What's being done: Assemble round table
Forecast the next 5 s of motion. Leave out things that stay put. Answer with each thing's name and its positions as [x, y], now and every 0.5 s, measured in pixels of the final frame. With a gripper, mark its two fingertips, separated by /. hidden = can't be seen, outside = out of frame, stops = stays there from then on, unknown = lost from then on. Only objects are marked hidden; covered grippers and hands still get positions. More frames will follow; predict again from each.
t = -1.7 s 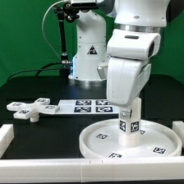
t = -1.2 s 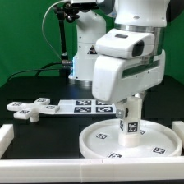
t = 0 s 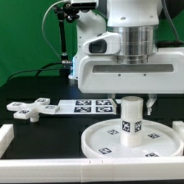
white round tabletop: [133, 141] [131, 141] [129, 141] [122, 141] stops
white cylindrical table leg: [132, 118] [130, 118] [129, 118] [122, 118] stops
gripper: [121, 113]/[142, 113] [123, 112]/[143, 115] [112, 106]/[144, 107] [96, 98]/[128, 97] [84, 97]/[114, 93] [75, 94]/[104, 90] [39, 99]/[67, 93] [34, 99]/[61, 93] [23, 98]/[49, 93] [21, 100]/[47, 95] [20, 105]/[45, 100]

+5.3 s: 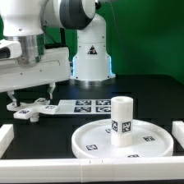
white cross-shaped table base: [33, 109] [33, 109] [33, 109] [33, 109] [34, 108] [40, 104] [60, 92] [73, 86] [77, 83] [98, 68] [112, 69]
gripper: [20, 105]/[45, 100] [21, 107]/[46, 101] [22, 110]/[47, 104] [22, 111]/[47, 105] [23, 113]/[44, 108] [28, 111]/[45, 107] [55, 95]/[74, 90] [60, 93]/[79, 89] [68, 89]/[88, 84] [84, 75]/[106, 69] [102, 76]/[123, 71]

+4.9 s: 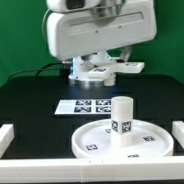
white cross-shaped table base: [110, 68] [119, 71] [121, 76] [122, 80] [122, 84] [122, 85] [122, 88] [121, 92] stops
gripper: [96, 76]/[116, 70] [108, 78]/[128, 73] [110, 84]/[129, 79] [111, 86]/[130, 82] [112, 90]/[131, 86] [111, 91]/[130, 86] [112, 94]/[130, 89] [111, 99]/[130, 94] stops

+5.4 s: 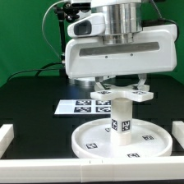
white round tabletop: [122, 140] [125, 140] [128, 140] [131, 140] stops
white cylindrical table leg: [121, 117] [124, 117] [127, 117] [130, 117] stops
white cross-shaped table base: [122, 93] [125, 93] [128, 93] [131, 93] [133, 93] stops
gripper: [110, 98]/[133, 96] [115, 96]/[137, 97] [119, 96]/[137, 98] [127, 95]/[136, 99] [130, 95]/[134, 100] [133, 79]/[143, 83] [130, 80]/[149, 83] [128, 80]/[159, 78] [124, 79]/[157, 73] [125, 82]/[154, 73] [131, 80]/[147, 72]

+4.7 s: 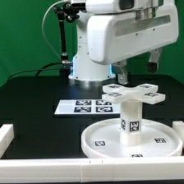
white cross-shaped table base: [133, 94] [133, 94] [133, 94] [133, 94] [132, 94] [132, 94] [132, 95] [132, 95] [132, 95] [129, 93] [129, 93]
gripper: [127, 82]/[150, 72] [132, 81]/[145, 72] [140, 86]/[136, 76] [135, 89]/[129, 79] [132, 97]/[126, 85] [131, 99]/[127, 87] [134, 97]/[131, 85] [129, 99]/[129, 86] [129, 99]/[130, 87] [128, 97]/[129, 89] [126, 97]/[131, 89]

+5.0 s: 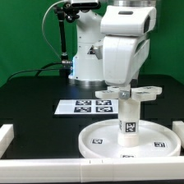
white cross-shaped table base: [129, 93] [129, 93] [133, 93] [131, 94] [134, 95] [132, 96] stops
gripper: [126, 97]/[131, 89] [120, 95]/[137, 89] [121, 93]/[142, 90] [121, 93]/[143, 92] [124, 93]/[143, 93] [124, 92]/[145, 94] [123, 76]/[149, 76] [122, 77]/[153, 76] [126, 76]/[161, 72] [129, 75]/[158, 69] [131, 77]/[150, 69]

